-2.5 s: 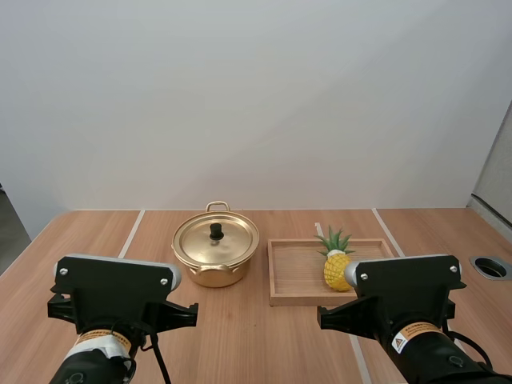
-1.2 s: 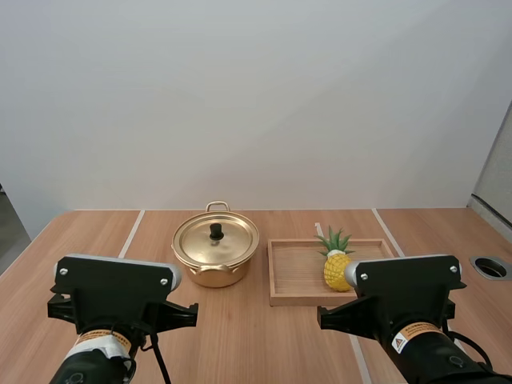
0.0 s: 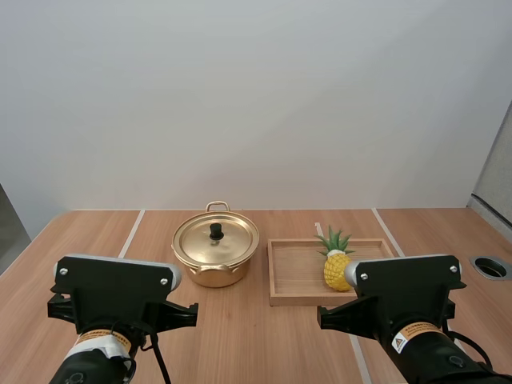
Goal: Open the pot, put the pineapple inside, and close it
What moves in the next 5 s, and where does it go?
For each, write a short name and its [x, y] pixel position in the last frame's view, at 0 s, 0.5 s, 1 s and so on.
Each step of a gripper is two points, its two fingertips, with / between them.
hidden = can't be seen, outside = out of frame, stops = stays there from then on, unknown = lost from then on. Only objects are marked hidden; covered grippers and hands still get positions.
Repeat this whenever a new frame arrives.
robot's left gripper: [144, 277]/[144, 277] [144, 277]/[144, 277] [144, 277]/[144, 277] [144, 277]/[144, 277] [144, 277]/[144, 277] [144, 275]/[144, 275] [144, 275]/[144, 275] [119, 275]/[168, 276] [97, 188]/[160, 192] [31, 83]/[124, 92] [189, 167]/[228, 191]
robot's right gripper: [362, 285]/[362, 285] [362, 285]/[362, 285] [362, 285]/[362, 285] [362, 285]/[362, 285] [362, 285]/[362, 285] [361, 285]/[361, 285] [362, 285]/[362, 285] [345, 287]/[382, 284] [349, 263]/[394, 239] [384, 213]/[438, 186] [454, 121]/outside

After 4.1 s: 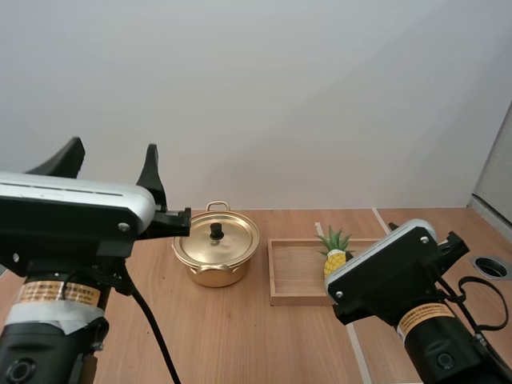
gold pot lid with black knob: [216, 238] [216, 238] [216, 238] [216, 238] [216, 238] [216, 238] [216, 238] [217, 238] [219, 212] [224, 80] hidden
robot's left gripper: [79, 148]/[151, 154] [49, 91]/[130, 100] [200, 183]/[235, 204] [208, 195]/[237, 206] [205, 217]/[227, 232] [213, 226]/[232, 243] [208, 224]/[227, 242] [213, 227]/[221, 234] [213, 226]/[221, 233] [222, 98]/[232, 106] outside
robot's right gripper: [354, 255]/[397, 227] [428, 132]/[508, 106] [458, 137]/outside [458, 175]/outside [453, 182]/outside [456, 186]/outside [458, 186]/outside [462, 189]/outside [462, 190]/outside [454, 193]/outside [450, 193]/outside

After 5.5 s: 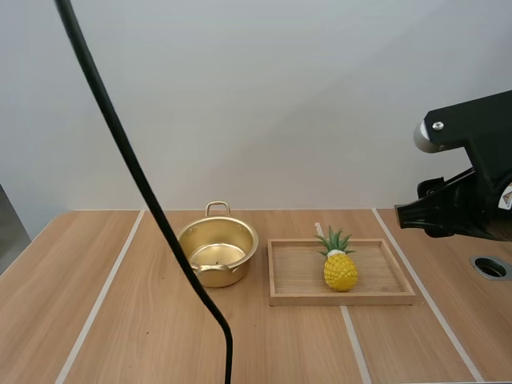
yellow toy pineapple: [338, 262] [338, 262] [338, 262] [338, 262] [338, 262] [338, 262] [340, 172] [315, 143] [283, 128] [251, 113] [224, 201]
robot's right gripper: [430, 198]/[501, 187] [406, 201]/[472, 191] [338, 243]/[378, 236] [329, 251]/[366, 246] [321, 267]/[357, 263] [321, 272]/[352, 267] [318, 204]/[351, 201] [348, 25]/[399, 19] [326, 24]/[374, 21] [230, 123]/[258, 122] [209, 223]/[230, 211]

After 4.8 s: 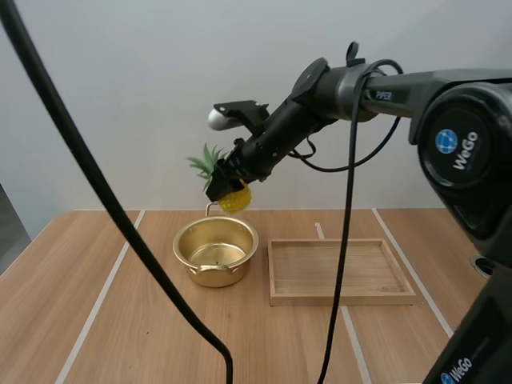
gold pot lid with black knob: hidden hidden hidden hidden hidden hidden hidden hidden [168, 10] [192, 106] [208, 177]
yellow toy pineapple: [223, 182] [226, 229] [222, 246] stops
robot's left gripper: outside outside outside outside outside outside outside outside outside [189, 112]/[203, 116] [199, 169]/[211, 171]
robot's right gripper: [212, 196]/[235, 186] [216, 241]/[236, 229] [214, 259]/[232, 246] [215, 261]/[234, 249] [212, 228]/[233, 210] [227, 128]/[259, 114] [287, 43]/[334, 28] [340, 7]/outside outside [368, 10]/outside [382, 6]/outside

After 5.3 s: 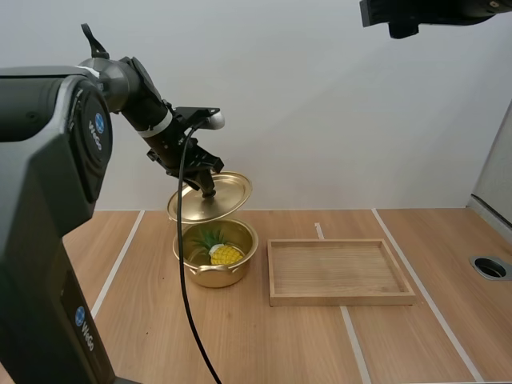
gold pot lid with black knob: [210, 198] [207, 226] [219, 237] [216, 236] stops
robot's left gripper: [201, 187]/[212, 190] [201, 213]/[210, 217] [217, 222]/[223, 230] [214, 223]/[220, 230] [214, 225]/[223, 235] [209, 158]/[230, 179] outside outside outside [83, 143]/[154, 155] [108, 225]/[165, 225]
robot's right gripper: [382, 7]/outside [378, 17]/outside [379, 25]/[443, 3] [379, 25]/[443, 2] [379, 26]/[443, 4] [380, 27]/[444, 4] [371, 17]/[434, 13] outside [382, 98]/[444, 95] [369, 170]/[425, 166] [358, 254]/[408, 251]

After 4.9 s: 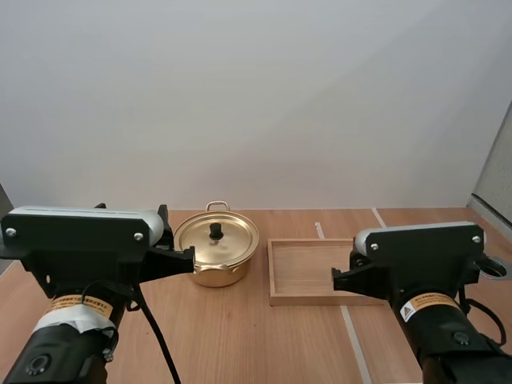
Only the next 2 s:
robot's left gripper: [104, 213]/[163, 214] [121, 267]/[173, 266] [123, 276]/[173, 272] [116, 274]/[168, 275] [142, 274]/[142, 274]
robot's right gripper: [358, 245]/[409, 242] [356, 274]/[405, 275] [353, 284]/[402, 286] [359, 283]/[409, 284] [383, 284]/[383, 284]

